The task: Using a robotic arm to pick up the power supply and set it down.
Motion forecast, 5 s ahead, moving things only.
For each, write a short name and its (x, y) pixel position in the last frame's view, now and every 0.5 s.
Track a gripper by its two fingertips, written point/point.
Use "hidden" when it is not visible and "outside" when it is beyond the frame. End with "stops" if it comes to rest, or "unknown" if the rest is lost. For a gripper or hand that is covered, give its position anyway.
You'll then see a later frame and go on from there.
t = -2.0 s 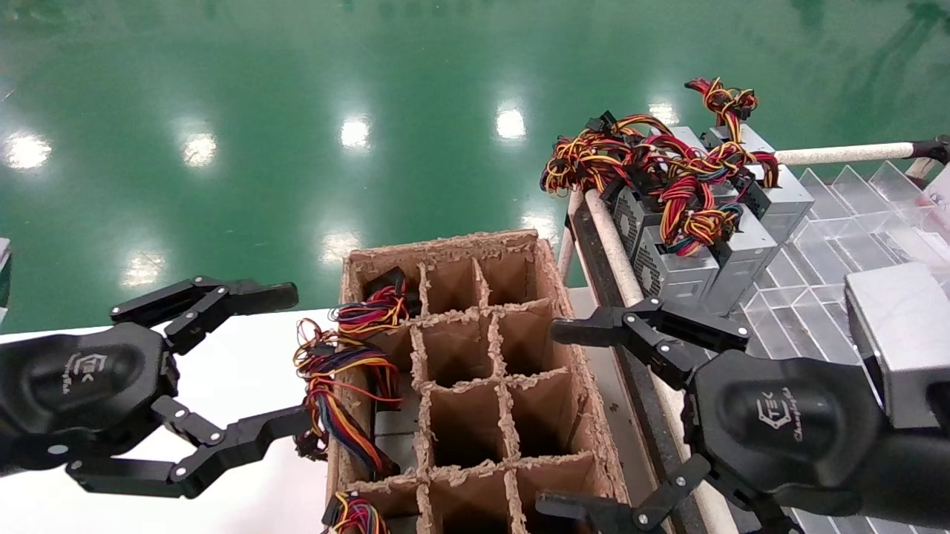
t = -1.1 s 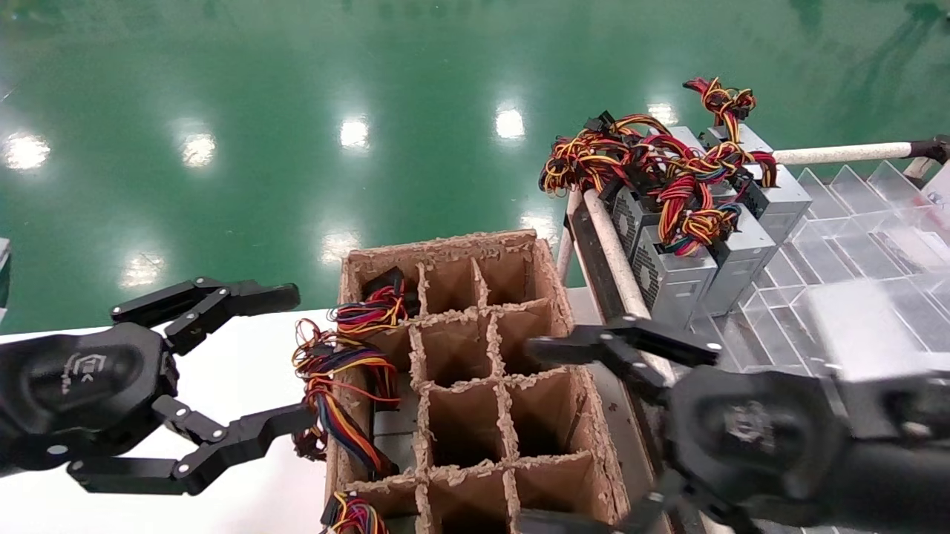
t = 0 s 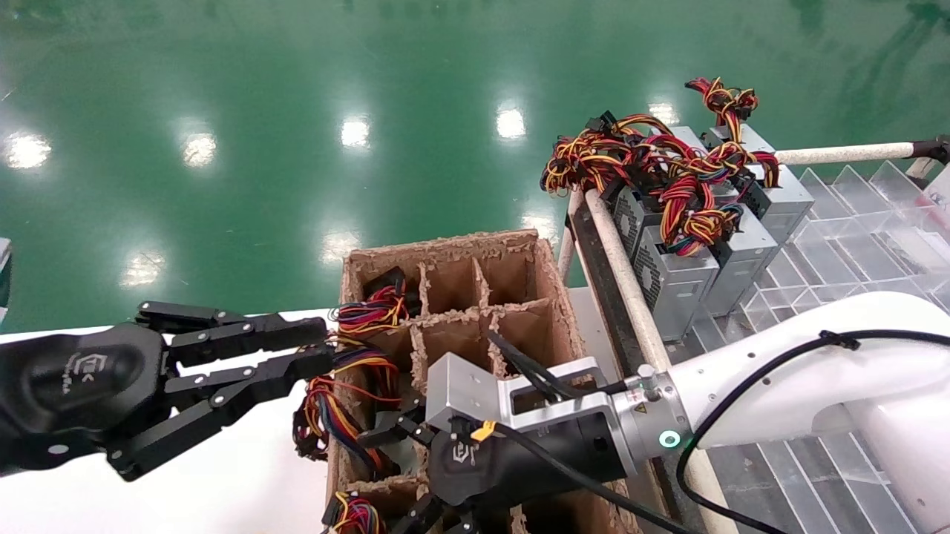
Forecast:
grey power supply with cables: (370, 522) (370, 522) (366, 524) (355, 521) (384, 465) (420, 404) (514, 332) (641, 317) (702, 321) (745, 326) (703, 306)
robot's right gripper: outside/(365, 479) outside/(358, 503) outside outside/(334, 530) (354, 411)/(355, 400) (390, 286)/(390, 274) (510, 220)/(509, 208) (675, 224)/(674, 214) (769, 226)/(770, 218) (785, 238)/(787, 231) (726, 228)/(727, 222)

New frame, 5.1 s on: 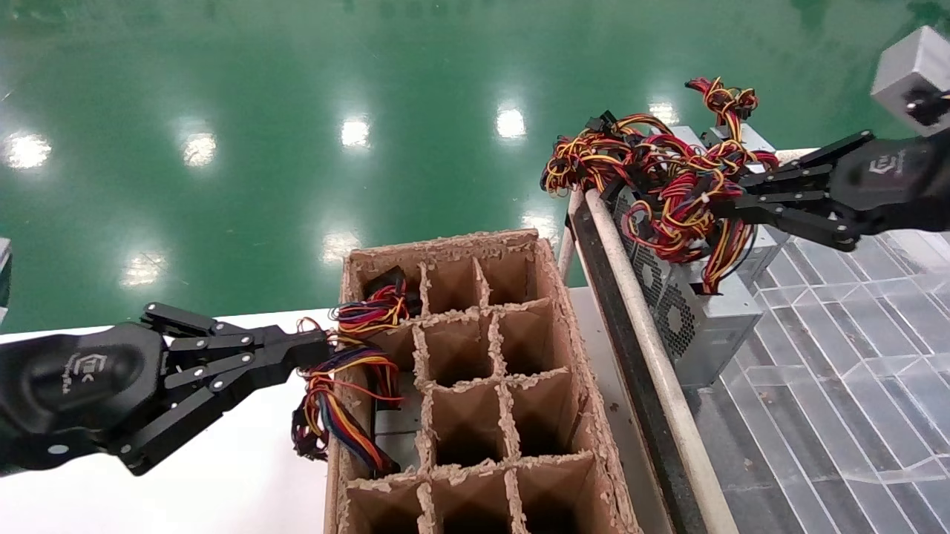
robot's left gripper: (328, 343)/(327, 337) (328, 343)/(327, 337) (328, 343)/(327, 337) (328, 343)/(327, 337) (328, 343)/(327, 337) (328, 345)/(327, 335) (327, 362)/(322, 321) (317, 392)/(308, 300) (307, 408)/(297, 291) stops
robot's right gripper: (719, 228)/(720, 223) (689, 240)/(690, 235) (688, 248)/(690, 238) (652, 243)/(659, 214) (596, 297)/(604, 238) (557, 362)/(564, 279) (542, 427)/(546, 323) (548, 505)/(550, 371) (553, 531)/(554, 387) (552, 524)/(553, 383) (551, 523)/(553, 382)

